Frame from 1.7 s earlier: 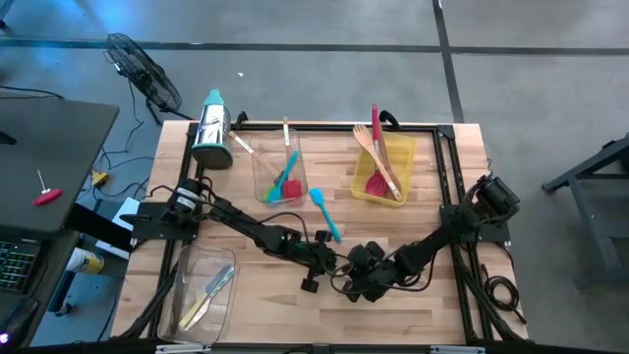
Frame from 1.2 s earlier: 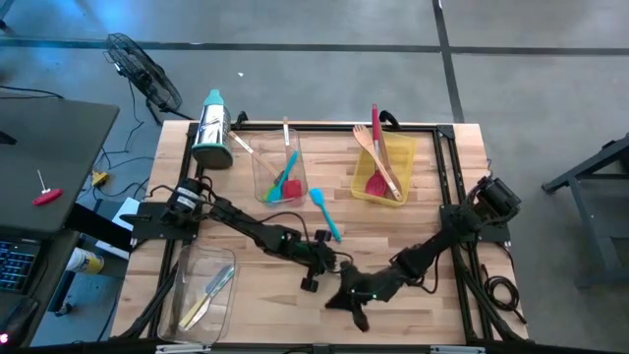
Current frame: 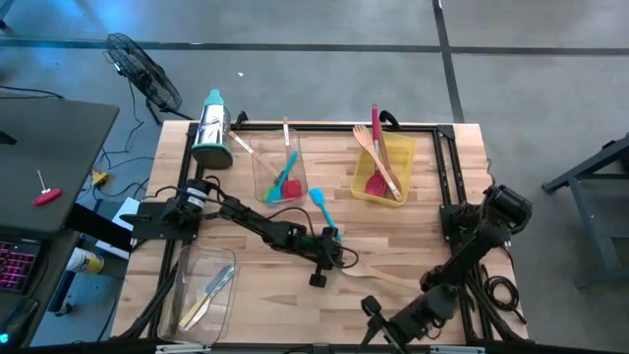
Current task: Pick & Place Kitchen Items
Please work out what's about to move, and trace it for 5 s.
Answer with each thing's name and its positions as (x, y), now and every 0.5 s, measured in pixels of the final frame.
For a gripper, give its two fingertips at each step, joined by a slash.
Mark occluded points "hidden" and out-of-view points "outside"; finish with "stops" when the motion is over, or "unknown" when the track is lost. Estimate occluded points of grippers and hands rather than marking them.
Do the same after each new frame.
robot's right gripper: outside (386, 327)/(389, 308) (400, 347)/(400, 326) (385, 345)/(384, 327) (382, 319)/(379, 309) (408, 321)/(408, 320) (419, 304)/(419, 304) (418, 303)/(418, 303) (406, 309)/(408, 306) (409, 289)/(414, 278) (411, 293)/(413, 281)

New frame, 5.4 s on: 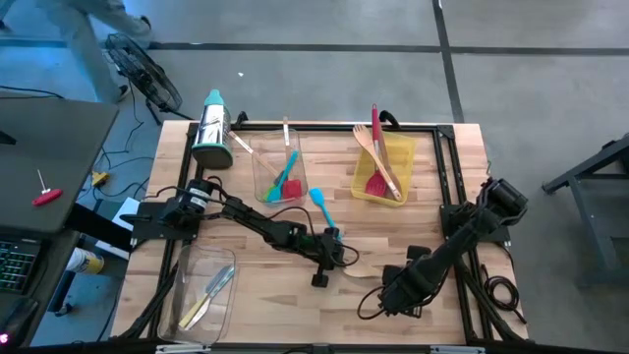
wooden spoon: (379, 275) (379, 275) (379, 275) (379, 275) (379, 275) (374, 276) (375, 284) (376, 328) (379, 330) (381, 254) (378, 175)
robot's left gripper: (338, 268)/(338, 268) (338, 268)/(338, 268) (338, 268)/(338, 268) (338, 268)/(338, 268) (340, 265)/(340, 266) (337, 256)/(337, 257) (314, 275)/(314, 275) (290, 314)/(290, 314) (304, 326)/(304, 326) stops
robot's right gripper: (413, 287)/(415, 276) (412, 289)/(413, 278) (416, 289)/(417, 281) (415, 289)/(416, 285) (415, 290)/(416, 286) (408, 289)/(409, 285) (397, 295)/(398, 290) (372, 329)/(372, 323) (364, 336)/(363, 331) (366, 261)/(368, 257) (389, 182)/(393, 178)

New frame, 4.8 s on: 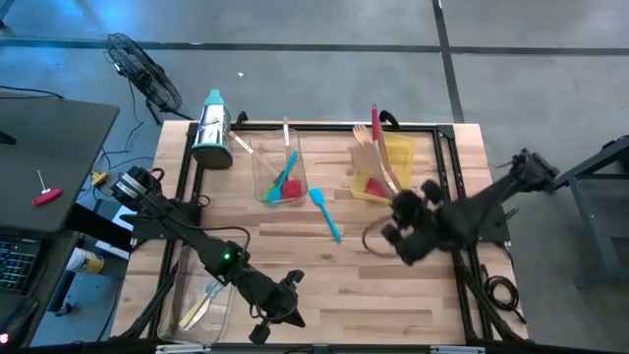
wooden spoon: (378, 180) (377, 167) (375, 155) (375, 155) (376, 159) (376, 162) stops
robot's left gripper: (304, 328)/(304, 328) (304, 327)/(304, 327) (304, 327)/(304, 327) (304, 327)/(304, 327) (304, 327)/(304, 327) (304, 327)/(304, 327) (304, 327)/(304, 327) (304, 327)/(304, 328) (304, 327)/(304, 327) (316, 318)/(316, 318) (316, 320)/(315, 320)
robot's right gripper: (390, 203)/(393, 200) (386, 173)/(389, 171) (384, 173)/(387, 170) (387, 179)/(390, 177) (384, 182)/(387, 179) (387, 188)/(390, 185) (381, 189)/(389, 183) (382, 184)/(390, 178) (372, 203)/(373, 197) (374, 258)/(369, 248) (349, 285)/(342, 273)

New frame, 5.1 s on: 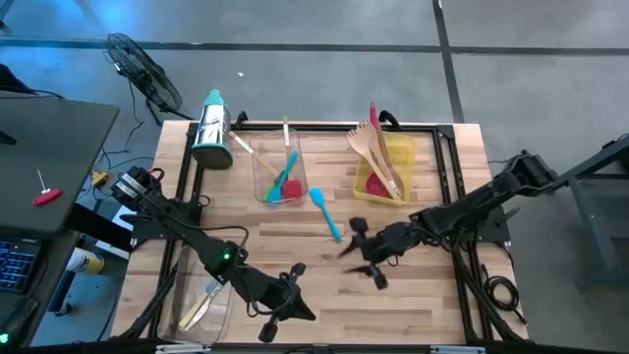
robot's left gripper: (316, 320)/(316, 320) (311, 256)/(311, 256) (270, 174)/(270, 174) (253, 172)/(253, 172) (248, 197)/(248, 197) (247, 203)/(247, 203) (248, 200)/(248, 201) (249, 197)/(249, 197) stops
robot's right gripper: (342, 275)/(337, 263) (326, 212)/(328, 200) (319, 203)/(322, 192) (322, 200)/(325, 191) (318, 204)/(322, 195) (319, 198)/(326, 191) (316, 196)/(323, 190) (315, 194)/(323, 186) (311, 205)/(323, 192) (310, 207)/(322, 193) (315, 206)/(328, 194)

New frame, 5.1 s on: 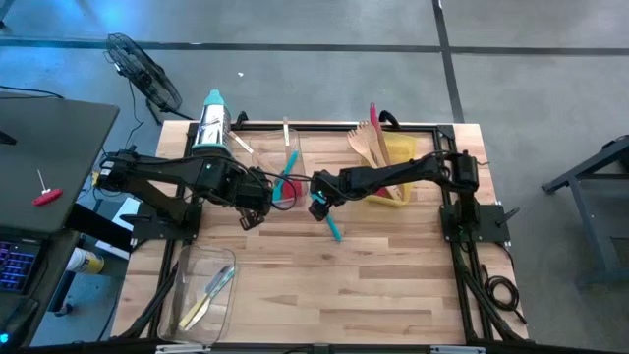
blue silicone spoon: (324, 212) (324, 212) (324, 212) (324, 212) (325, 212) (329, 210) (332, 209) (339, 223) (346, 236) (338, 257) (336, 276)
robot's left gripper: (250, 194)/(250, 194) (250, 193)/(250, 193) (251, 192)/(251, 192) (251, 192)/(251, 192) (251, 192)/(251, 192) (251, 192)/(251, 192) (251, 192)/(251, 192) (250, 196)/(250, 196) (253, 205)/(253, 205) (263, 236)/(263, 236) (281, 262)/(283, 270)
robot's right gripper: (315, 206)/(328, 194) (311, 205)/(324, 192) (311, 201)/(323, 187) (312, 203)/(324, 189) (320, 201)/(329, 190) (323, 199)/(329, 192) (325, 196)/(328, 192) (329, 201)/(331, 197) (329, 224)/(330, 220) (316, 248)/(317, 243) (313, 272)/(314, 265)

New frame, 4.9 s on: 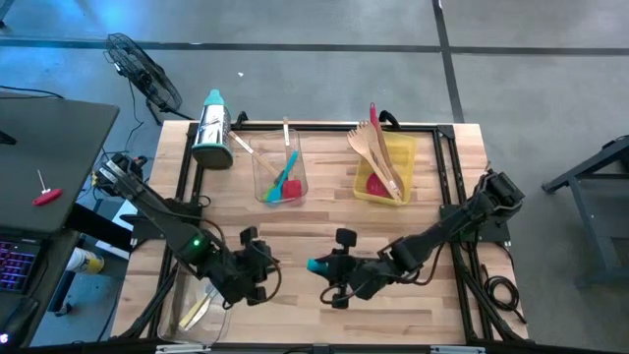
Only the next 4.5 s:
blue silicone spoon: (337, 272) (334, 292) (333, 292) (332, 291) (331, 290) (320, 274) (302, 249) (285, 223) (273, 179) (274, 174)
robot's left gripper: (280, 262)/(280, 267) (301, 268)/(302, 286) (321, 282)/(320, 302) (334, 278)/(332, 297) (334, 283)/(332, 296) (333, 287)/(333, 289) (328, 274)/(329, 276) (305, 235)/(305, 235) (278, 171)/(278, 172) (276, 170)/(275, 170)
robot's right gripper: (312, 269)/(313, 263) (307, 288)/(307, 281) (304, 293)/(304, 285) (303, 290)/(302, 282) (303, 290)/(302, 282) (303, 292)/(303, 279) (316, 290)/(323, 258) (333, 295)/(342, 266) (336, 306)/(343, 278) (334, 308)/(342, 281)

